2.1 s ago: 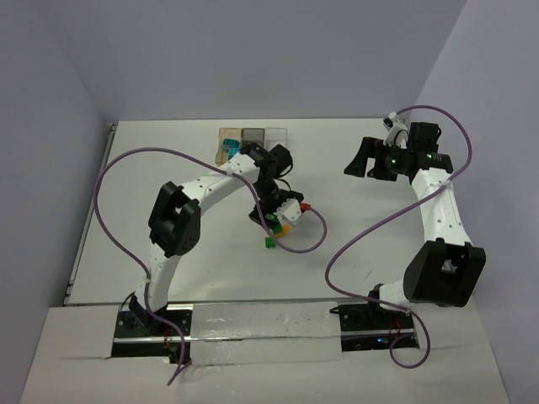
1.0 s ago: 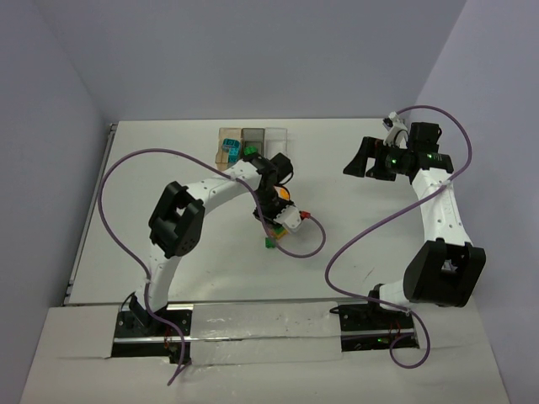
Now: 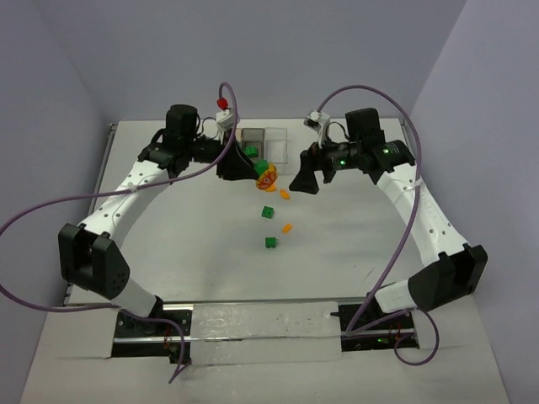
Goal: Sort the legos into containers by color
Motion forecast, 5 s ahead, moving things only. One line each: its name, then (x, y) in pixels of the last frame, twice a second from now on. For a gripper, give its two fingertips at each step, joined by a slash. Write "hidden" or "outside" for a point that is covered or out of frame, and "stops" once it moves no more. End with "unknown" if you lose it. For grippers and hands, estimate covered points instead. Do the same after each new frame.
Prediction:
green lego brick: (261, 167) (262, 173) (263, 175) (262, 175) (258, 165) (254, 125) hidden hidden hidden (255, 160) (255, 160)
orange printed oval lego: (267, 177) (268, 183) (268, 186) (268, 187) (271, 185) (292, 177) (300, 172) (300, 172) (300, 168) (299, 158) (281, 134)
robot's left gripper: (258, 170)/(259, 175) (260, 176)/(259, 181) (261, 178)/(260, 183) (261, 179)/(260, 184) (245, 160)/(245, 165) (246, 115)/(253, 118) (240, 126)/(248, 129) (244, 141)/(251, 143) (245, 149)/(254, 152) (237, 122)/(260, 129) (187, 118)/(215, 121)
robot's right gripper: (290, 187)/(303, 169) (277, 193)/(287, 174) (271, 192)/(278, 174) (270, 190)/(272, 183) (273, 195)/(274, 188) (292, 185)/(298, 180) (302, 174)/(309, 170) (302, 174)/(310, 170) (302, 174)/(309, 170) (302, 159)/(311, 156) (276, 134)/(286, 132)

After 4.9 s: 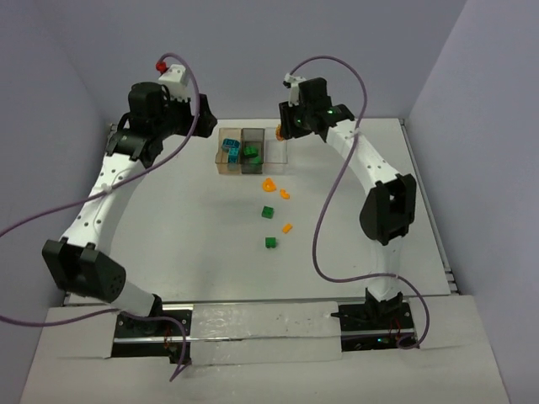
orange printed oval lego: (281, 132) (275, 148) (278, 152) stops
robot's left gripper: (190, 115)/(217, 120) (187, 132)/(214, 136) (191, 133)/(217, 138) (225, 171)/(241, 187) (261, 216)/(268, 235) (269, 230)/(272, 247) (270, 235)/(272, 246) (270, 240)/(270, 245) (247, 143)/(251, 146) (243, 138)/(248, 141) (244, 138)/(252, 143)
robot's right gripper: (281, 134)/(290, 131) (271, 146)/(280, 143) (266, 148)/(284, 143) (271, 131)/(298, 125) (342, 146)/(372, 146) (339, 157)/(367, 157) (337, 158)/(365, 158) (336, 159)/(362, 159) stops

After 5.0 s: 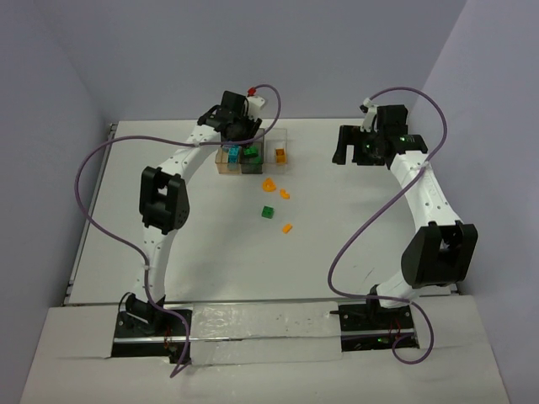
green lego brick: (268, 212) (268, 212) (268, 212) (268, 212) hidden hidden hidden hidden (255, 148) stops
robot's left gripper: (244, 138)/(252, 143) (240, 140)/(256, 155) (261, 176)/(261, 198) (270, 194)/(265, 214) (271, 203)/(267, 221) (266, 204)/(265, 212) (243, 114)/(249, 120) (244, 138)/(251, 143) (244, 137)/(254, 145) (245, 128)/(263, 141) (220, 113)/(235, 130)
robot's right gripper: (334, 160)/(360, 161) (333, 160)/(359, 161) (332, 160)/(358, 161) (335, 162)/(362, 161) (344, 161)/(370, 161) (342, 162)/(368, 161) (342, 174)/(367, 173) (341, 174)/(367, 172) (338, 175)/(363, 172) (325, 183)/(347, 172) (300, 215)/(296, 188)

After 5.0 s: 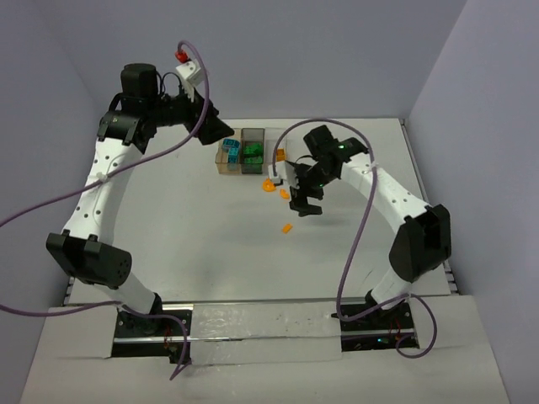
small flat orange lego: (287, 228) (287, 228) hidden hidden hidden (287, 229) hidden hidden hidden (270, 164) (271, 165)
robot's left gripper: (220, 113)/(234, 131) (221, 143)/(233, 157) (212, 135)/(223, 150) (213, 136)/(224, 150) (213, 136)/(224, 150) (212, 136)/(224, 150) (206, 132)/(220, 144) (195, 124)/(214, 131) stops
robot's right gripper: (300, 215)/(296, 188) (289, 229)/(275, 213) (295, 238)/(283, 226) (291, 233)/(284, 226) (290, 232)/(284, 225) (287, 230)/(285, 228) (268, 192)/(268, 188) (282, 137)/(285, 135) (275, 145)/(278, 143) (266, 154)/(280, 145) (273, 157)/(289, 138)

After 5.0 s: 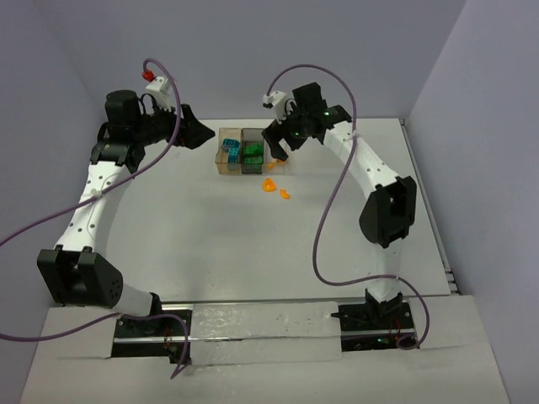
small curved orange lego: (285, 194) (285, 194) (285, 194) (285, 194) (285, 194) (285, 194) (285, 194) (278, 189) hidden hidden (273, 159)
robot's right gripper: (272, 157)/(288, 138) (277, 189)/(287, 174) (280, 194)/(287, 185) (280, 202)/(287, 192) (279, 199)/(286, 190) (277, 201)/(285, 189) (281, 198)/(284, 193) (277, 202)/(279, 198) (267, 157)/(271, 154) (271, 151)/(275, 148) (264, 157)/(278, 146)

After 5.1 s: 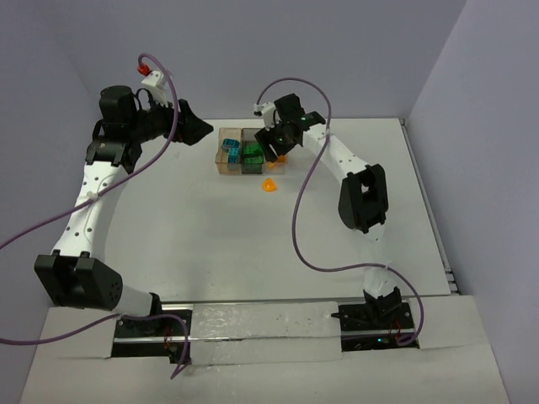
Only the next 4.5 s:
orange cone-shaped lego: (269, 185) (269, 185) (269, 185) (269, 185) (268, 186) (268, 187) (269, 186) (273, 194) (272, 151) (275, 139)
robot's right gripper: (266, 160)/(279, 150) (266, 182)/(277, 175) (266, 181)/(276, 177) (265, 181)/(275, 178) (267, 184)/(278, 180) (268, 185)/(278, 181) (269, 185)/(277, 182) (273, 191)/(277, 190) (271, 143)/(276, 142) (277, 144)/(282, 143)

